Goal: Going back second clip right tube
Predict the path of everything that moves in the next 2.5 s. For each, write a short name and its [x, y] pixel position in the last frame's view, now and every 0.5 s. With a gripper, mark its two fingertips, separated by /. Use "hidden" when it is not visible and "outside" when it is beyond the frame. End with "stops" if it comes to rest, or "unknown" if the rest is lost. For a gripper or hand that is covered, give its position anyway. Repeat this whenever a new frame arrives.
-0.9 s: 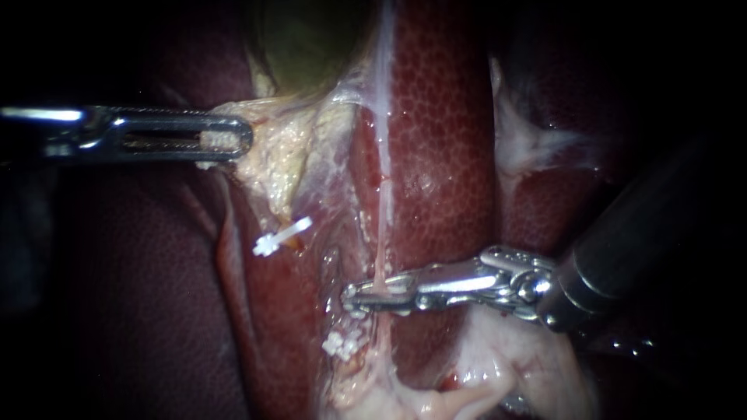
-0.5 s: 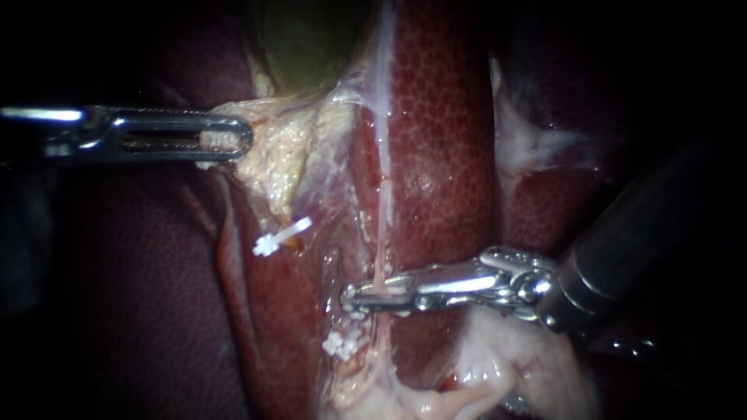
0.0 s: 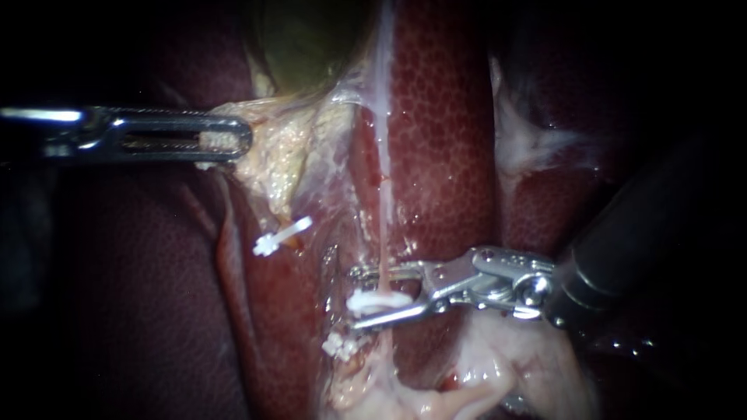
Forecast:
gallbladder with pale neck tissue: [299, 96] [299, 96] [299, 96] [302, 97] [310, 99] [315, 99]
white surgical clip: [281, 237] [281, 237] [281, 237] [296, 241] [321, 244] [336, 241]
left gripper: [251, 135]/[245, 140] [251, 135]/[245, 140] [250, 136]/[244, 141] [263, 143]/[257, 148] [290, 154]/[285, 161] [312, 162]/[306, 170]
right gripper: [353, 274]/[353, 327] [383, 257]/[382, 318] [422, 225]/[428, 293] [439, 211]/[447, 282] stops

